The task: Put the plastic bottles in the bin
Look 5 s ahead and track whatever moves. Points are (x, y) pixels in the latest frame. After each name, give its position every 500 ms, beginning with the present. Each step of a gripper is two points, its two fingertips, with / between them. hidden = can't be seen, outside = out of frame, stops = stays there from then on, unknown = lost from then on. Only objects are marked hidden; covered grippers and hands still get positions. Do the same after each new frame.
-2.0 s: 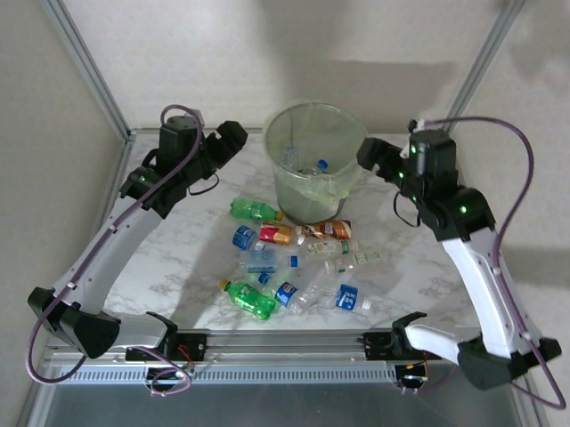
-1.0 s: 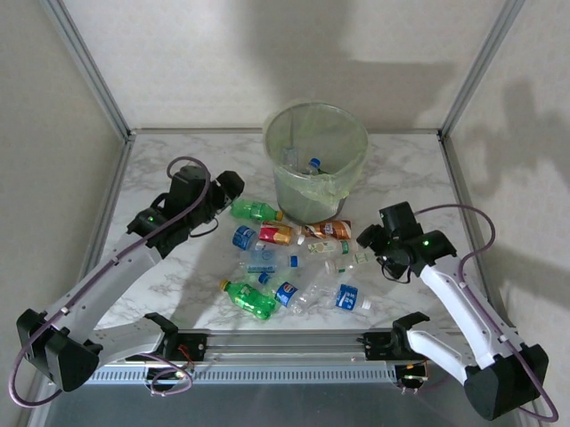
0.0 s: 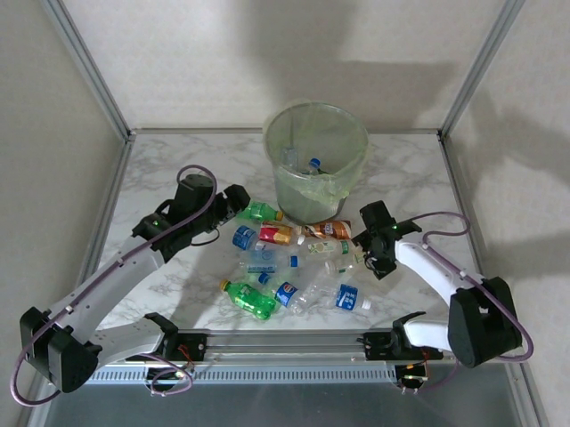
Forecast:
clear bottle with pale green label: (356, 262) (357, 262) (366, 247) (395, 194) (358, 133) (327, 147) (308, 155) (305, 155) (302, 154) stops
robot's left gripper: (213, 202)/(234, 186) (214, 203)/(235, 189) (214, 201)/(235, 187) (215, 199)/(237, 184) (218, 196)/(239, 182) (213, 196)/(234, 181) (204, 200)/(227, 183) (194, 220)/(213, 202) (198, 228)/(215, 210) stops
robot's right gripper: (364, 246)/(380, 266) (368, 248)/(379, 262) (380, 230)/(390, 244) (419, 169)/(432, 186) (379, 98)/(392, 112) (323, 106)/(338, 117) (316, 105)/(340, 119) (320, 147)/(349, 153) (292, 203)/(322, 200) (269, 272)/(294, 259) (310, 283)/(342, 273)

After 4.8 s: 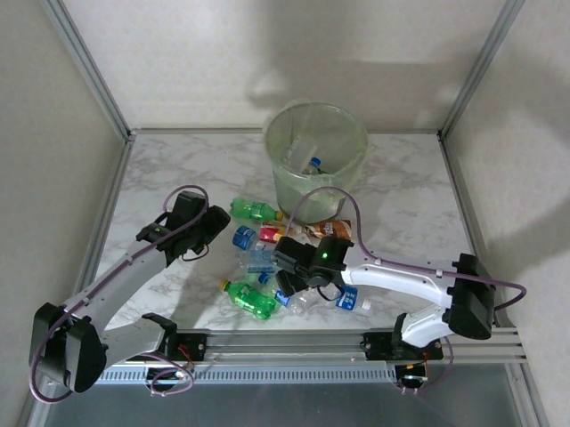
blue-label bottle with white cap: (343, 297) (343, 298) (345, 299) (346, 301) (349, 296) (347, 241) (346, 162) (344, 131) (337, 158) (334, 167) (334, 167)
robot's left gripper: (196, 229)/(213, 211) (197, 229)/(214, 211) (196, 228)/(214, 211) (196, 226)/(213, 209) (197, 225)/(214, 208) (197, 219)/(215, 202) (197, 215)/(215, 198) (192, 217)/(210, 199) (188, 218)/(206, 199) (193, 220)/(210, 202) (203, 228)/(219, 210)
robot's right gripper: (290, 279)/(318, 266) (318, 287)/(350, 278) (323, 284)/(355, 278) (329, 289)/(358, 286) (338, 286)/(357, 286) (335, 232)/(355, 235) (349, 112)/(369, 122) (341, 98)/(357, 108) (341, 114)/(368, 129) (294, 157)/(323, 160) (273, 196)/(303, 192)

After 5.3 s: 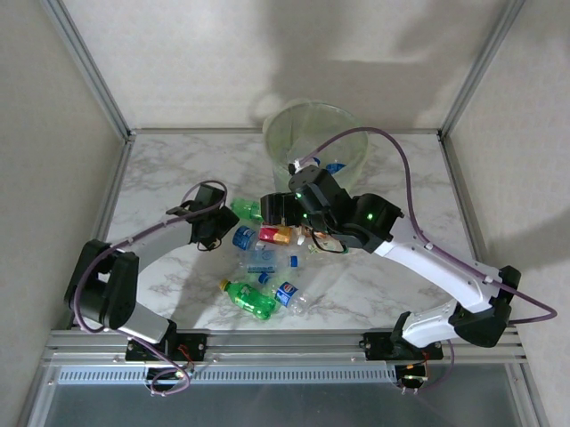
blue-label bottle with white cap: (241, 237) (240, 236) (233, 238) (228, 220) (242, 138) (300, 131) (305, 145) (310, 159) (313, 171) stops
robot's left gripper: (208, 230)/(224, 214) (209, 228)/(224, 213) (211, 230)/(224, 217) (205, 223)/(218, 211) (212, 104)/(223, 86) (275, 122)/(292, 108) (255, 121)/(285, 99) (162, 159)/(186, 131) (187, 206)/(205, 185) (182, 219)/(198, 197) (173, 223)/(188, 200)
robot's right gripper: (269, 199)/(300, 194) (267, 200)/(299, 195) (267, 200)/(299, 196) (279, 190)/(312, 189) (323, 170)/(355, 177) (343, 160)/(375, 166) (332, 155)/(366, 161) (254, 216)/(284, 206) (274, 276)/(299, 260) (248, 288)/(267, 267) (242, 300)/(257, 279)

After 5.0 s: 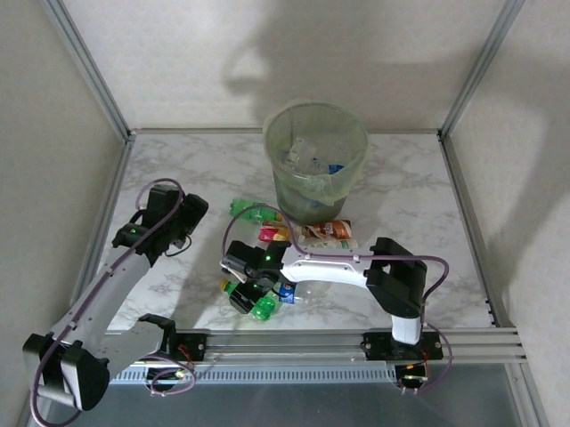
green soda bottle with yellow cap: (249, 299) (249, 300) (249, 299) (253, 255) (295, 136) (321, 122) (329, 150) stops
robot's left gripper: (173, 223)/(188, 200) (173, 228)/(188, 206) (172, 229)/(187, 207) (171, 221)/(186, 198) (184, 195)/(202, 176) (203, 186)/(225, 171) (219, 190)/(244, 181) (271, 226)/(300, 236) (286, 250)/(311, 273) (283, 260)/(306, 286) (282, 270)/(300, 296)
robot's right gripper: (242, 300)/(257, 279) (238, 303)/(253, 284) (238, 299)/(250, 284) (230, 264)/(244, 249) (298, 120)/(321, 118) (318, 106)/(339, 108) (332, 115)/(364, 120) (356, 107)/(390, 116) (365, 122)/(400, 133) (369, 130)/(404, 141) (371, 132)/(406, 144)

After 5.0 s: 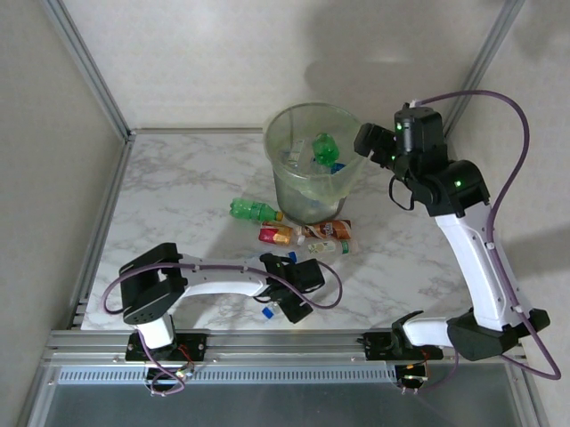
clear Pepsi bottle with blue cap: (291, 301) (296, 293) (302, 284) (314, 223) (308, 152) (300, 138) (298, 156) (297, 166) stops
robot's left gripper: (282, 270)/(300, 296) (287, 270)/(299, 288) (290, 266)/(300, 280) (316, 200)/(333, 212) (291, 116)/(313, 114) (272, 102)/(291, 94) (266, 115)/(298, 103) (224, 108)/(255, 92) (191, 165)/(212, 147) (213, 192)/(232, 177) (217, 195)/(237, 181)
robot's right gripper: (371, 132)/(406, 144) (378, 134)/(410, 146) (379, 134)/(410, 145) (398, 127)/(427, 141) (396, 134)/(424, 147) (395, 140)/(421, 153) (392, 138)/(419, 150) (374, 138)/(402, 149) (362, 194)/(387, 206) (341, 233)/(364, 253) (326, 230)/(344, 254)

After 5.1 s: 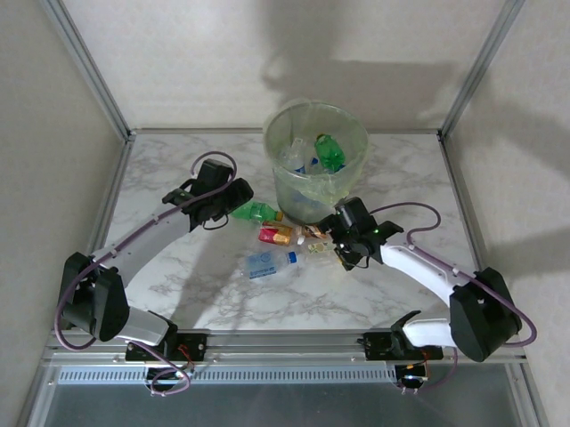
clear tea bottle with green neck band: (329, 248) (330, 248) (337, 252) (345, 255) (340, 197) (336, 140) (322, 106) (298, 119) (293, 138) stops
robot's left gripper: (216, 197)/(236, 184) (216, 199)/(236, 186) (215, 201)/(234, 189) (215, 200)/(233, 187) (214, 197)/(233, 184) (214, 188)/(233, 174) (209, 187)/(228, 173) (206, 187)/(225, 172) (205, 197)/(224, 179) (215, 209)/(232, 189) (227, 205)/(242, 187)
robot's right gripper: (323, 229)/(341, 254) (321, 239)/(337, 262) (331, 244)/(347, 264) (342, 247)/(355, 262) (375, 200)/(390, 218) (353, 110)/(372, 125) (321, 93)/(339, 106) (294, 103)/(318, 122) (325, 101)/(350, 120) (337, 129)/(365, 142) (337, 134)/(366, 144)

